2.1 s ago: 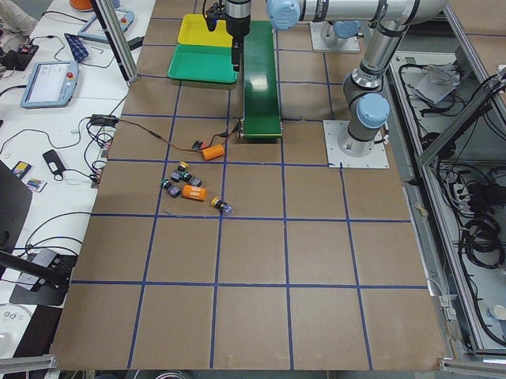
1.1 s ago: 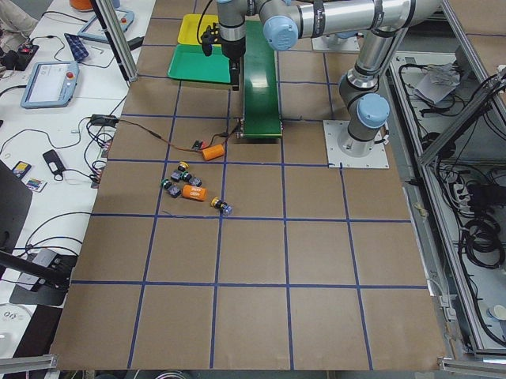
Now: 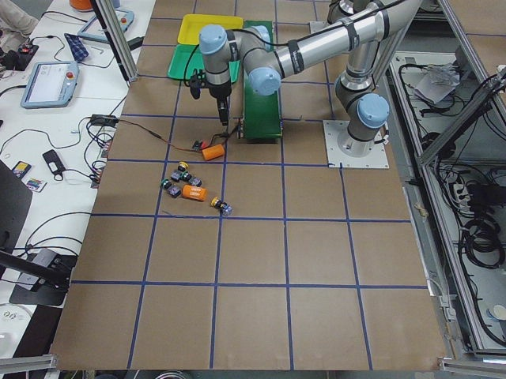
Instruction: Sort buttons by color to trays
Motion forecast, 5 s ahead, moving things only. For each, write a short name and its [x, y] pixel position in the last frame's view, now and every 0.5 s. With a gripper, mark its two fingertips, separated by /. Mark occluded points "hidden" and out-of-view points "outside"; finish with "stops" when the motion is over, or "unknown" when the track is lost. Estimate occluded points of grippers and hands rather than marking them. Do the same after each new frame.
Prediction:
plain orange cylinder: [213, 152] [213, 152] [213, 152] [215, 150] [229, 137] [242, 124] [254, 113] [259, 110] stops
robot's left gripper: [226, 125]/[224, 108] [226, 149]/[221, 133] [219, 159]/[214, 143] [216, 163]/[212, 148] [220, 155]/[217, 147] [234, 130]/[229, 122] [264, 115]/[256, 110] [273, 108]/[264, 104] [268, 113]/[259, 110] [265, 117]/[249, 109] [254, 138]/[243, 125]

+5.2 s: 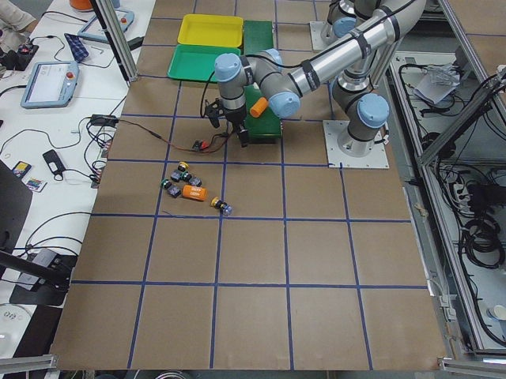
plain orange cylinder: [259, 107] [259, 104] [259, 101] [259, 98] [259, 95] [259, 92] [259, 89] [259, 86] [259, 84] [259, 81] [259, 79]
yellow push button: [221, 206] [221, 206] [221, 206] [221, 206] [230, 185] [243, 153] [255, 120] [258, 113] [258, 111] [259, 110] hidden
robot's left gripper: [244, 147]/[236, 131] [224, 187]/[225, 167] [212, 212]/[219, 193] [216, 216]/[223, 198] [223, 209]/[226, 200] [235, 173]/[236, 166] [255, 126]/[253, 121] [265, 110]/[264, 105] [260, 112]/[259, 107] [257, 116]/[255, 106] [250, 127]/[247, 110]

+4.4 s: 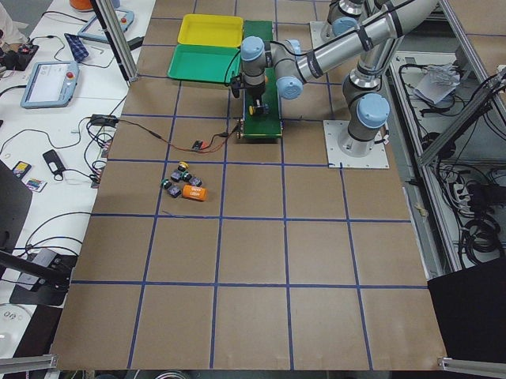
plain orange cylinder: [259, 82] [259, 80] [259, 77] [259, 75] [259, 72] [259, 70] [258, 68] [258, 65] [258, 63] [258, 60] [258, 58]
yellow push button: [259, 110] hidden hidden hidden [258, 98] [258, 95] hidden hidden hidden hidden hidden
orange cylinder with white print: [195, 193] [195, 193] [195, 193] [195, 193] [195, 193] [195, 193] [199, 181] [206, 164] [214, 147] [227, 128] [246, 107]
robot's left gripper: [259, 115]/[257, 108] [251, 121]/[249, 105] [235, 142]/[234, 124] [201, 172]/[207, 154] [189, 195]/[200, 177] [190, 202]/[203, 185] [193, 203]/[204, 188] [201, 196]/[207, 186] [212, 162]/[216, 152] [237, 130]/[239, 121] [252, 111]/[254, 103]

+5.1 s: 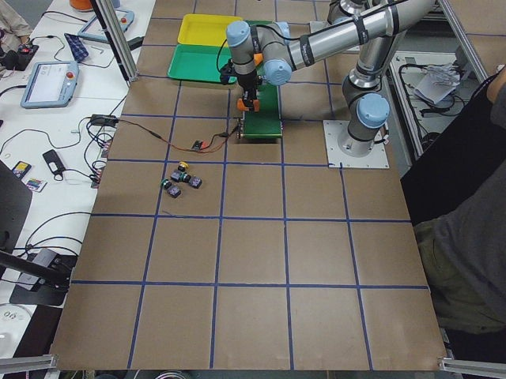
plain orange cylinder: [258, 58] hidden hidden hidden [258, 46] [258, 44] [257, 42] [257, 40] [257, 37] [257, 35] [257, 33]
yellow push button: hidden hidden hidden [258, 72] hidden hidden hidden [257, 62] [257, 59] [257, 56] [257, 53]
orange cylinder with white print: [248, 105] [253, 104] [258, 104] [262, 103] [262, 99] [263, 95] [263, 92] [263, 89] [263, 86] hidden hidden
green push button: [191, 180] [191, 180] [191, 180] [191, 180] [191, 180] [191, 180] [191, 180] [192, 180] [193, 178] [214, 155] [239, 129]
robot's left gripper: [253, 110]/[255, 102] [258, 108]/[265, 102] [261, 104]/[270, 100] [257, 106]/[270, 100] [247, 122]/[261, 109] [218, 156]/[227, 138] [200, 186]/[210, 167] [193, 193]/[203, 176] [197, 186]/[203, 175] [211, 166]/[215, 158] [244, 135]/[246, 127]
robot's right gripper: [259, 1]/outside [258, 1]/outside [256, 0]/outside [256, 0]/outside [256, 0]/outside outside [256, 0]/outside [256, 0]/outside [261, 4]/outside [261, 6]/outside [259, 15]/[264, 7]

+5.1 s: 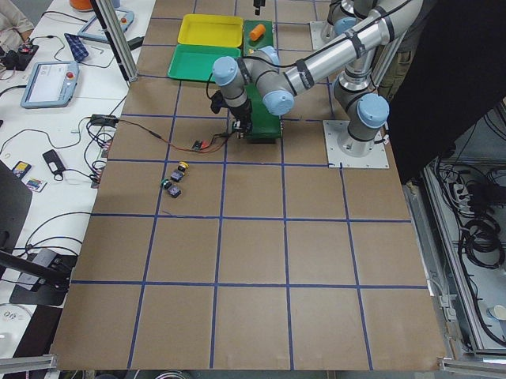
plain orange cylinder: [257, 32] hidden hidden hidden hidden hidden [256, 20] [255, 17] [254, 15] [257, 13] [264, 11]
yellow push button: [257, 53] hidden hidden hidden [255, 41] [242, 28] [225, 14] [216, 21] [208, 29] [204, 32] [204, 32]
orange cylinder with white print: hidden hidden hidden [262, 72] [260, 69] [260, 67] [259, 64] [259, 62] [259, 59] [259, 57] [259, 55]
green push button: [241, 126] [250, 121] [259, 115] [263, 110] [263, 106] [262, 102] [262, 99] [261, 97] [261, 94] [261, 92] [261, 89]
green push button: [171, 188] [171, 188] [171, 188] [171, 188] [171, 188] [171, 188] [171, 188] [171, 188] [171, 188] [172, 183] [175, 174]
robot's left gripper: [248, 133]/[250, 124] [268, 117]/[270, 109] [267, 114]/[268, 105] [253, 119]/[255, 102] [216, 140]/[223, 123] [190, 173]/[203, 155] [169, 194]/[185, 179] [168, 204]/[183, 189] [171, 200]/[181, 190] [175, 194]/[181, 187] [181, 181]/[187, 173]
robot's right gripper: [258, 17]/[263, 8] [255, 34]/[258, 25] [255, 46]/[257, 36] [258, 53]/[261, 43] [261, 50]/[262, 46] [251, 39]/[252, 35] [224, 24]/[226, 20] [209, 25]/[211, 21] [207, 31]/[210, 26] [206, 31]/[211, 20] [219, 17]/[224, 7]

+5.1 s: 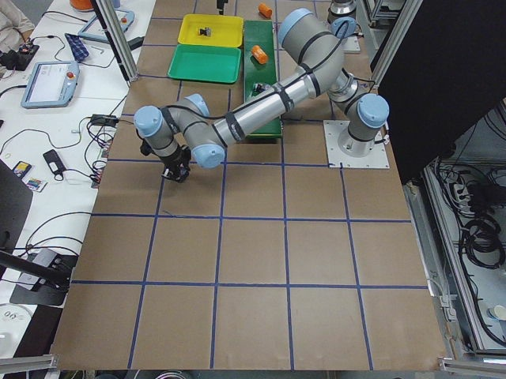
orange cylinder with white print: [259, 54] [259, 52] hidden hidden hidden hidden [258, 39] [258, 38] [258, 36] [258, 34] [258, 31]
green push button: [261, 88] hidden hidden hidden hidden hidden [260, 69] [260, 68] [260, 65] [260, 63] [260, 61]
green push button: [176, 173] [208, 134] [237, 110] [253, 103] [258, 103] hidden hidden hidden hidden hidden hidden
robot's left gripper: [183, 178]/[188, 170] [211, 136]/[215, 128] [249, 114]/[250, 107] [265, 107]/[264, 100] [264, 106]/[264, 99] [248, 108]/[248, 92] [211, 134]/[219, 117] [187, 159]/[202, 145] [178, 164]/[198, 154] [171, 173]/[192, 166] [170, 174]/[191, 167]
robot's right gripper: [222, 15]/[227, 5] outside outside [259, 2]/outside [261, 8]/outside [262, 14]/[264, 4] [261, 21]/[264, 11] [261, 26]/[263, 16] [261, 27]/[264, 17] [259, 29]/[262, 19] [256, 30]/[260, 20]

